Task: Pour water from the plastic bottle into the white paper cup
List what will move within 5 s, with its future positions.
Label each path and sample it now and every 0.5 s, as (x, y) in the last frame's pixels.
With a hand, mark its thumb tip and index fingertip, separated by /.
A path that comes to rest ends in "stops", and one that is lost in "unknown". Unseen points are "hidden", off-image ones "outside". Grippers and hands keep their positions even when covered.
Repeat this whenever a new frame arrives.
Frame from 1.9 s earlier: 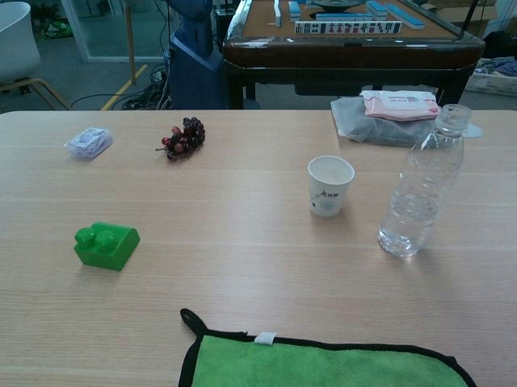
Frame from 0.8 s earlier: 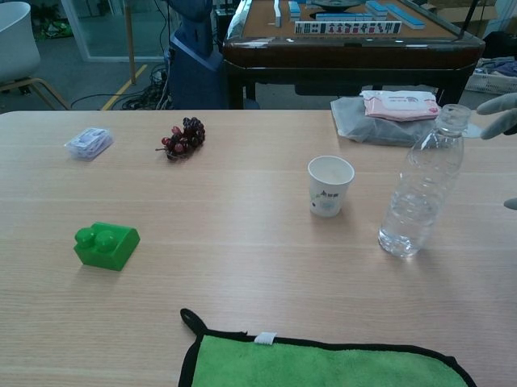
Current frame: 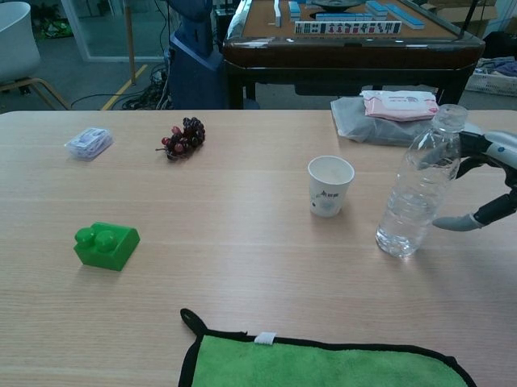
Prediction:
clear plastic water bottle: (421, 182) (416, 184) (411, 184) (419, 172) (438, 153) (432, 138) (423, 132) (433, 139) (440, 141) (442, 138) (442, 133)
five-fingered robot hand: (432, 223)/(418, 167) (416, 231)/(403, 182) (405, 230)/(397, 185) (410, 218)/(405, 177) (432, 197)/(422, 159) (434, 177)/(419, 144) (432, 165)/(416, 137) (448, 166)/(429, 137) (459, 164)/(439, 135) (465, 158)/(443, 130) (470, 149)/(443, 123)

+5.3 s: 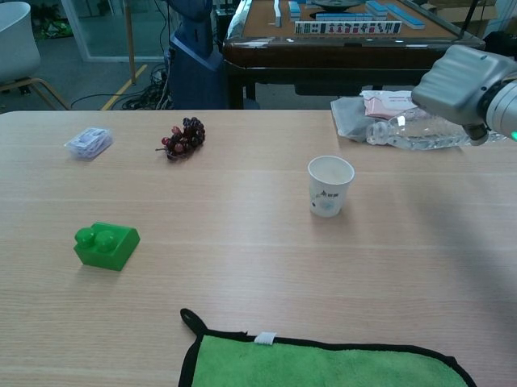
clear plastic water bottle: (440, 129) (435, 128) (431, 126) (427, 125) (426, 130) (417, 144) (403, 149) (410, 143) (407, 150) (399, 160) (398, 160)
five-fingered robot hand: (472, 143)/(443, 119) (470, 140)/(439, 118) (470, 137)/(436, 115) (467, 134)/(432, 114) (461, 143)/(430, 120) (438, 167)/(417, 137) (411, 183)/(397, 146) (406, 182)/(399, 145) (399, 191)/(395, 154) (396, 202)/(388, 157) (438, 201)/(416, 138)

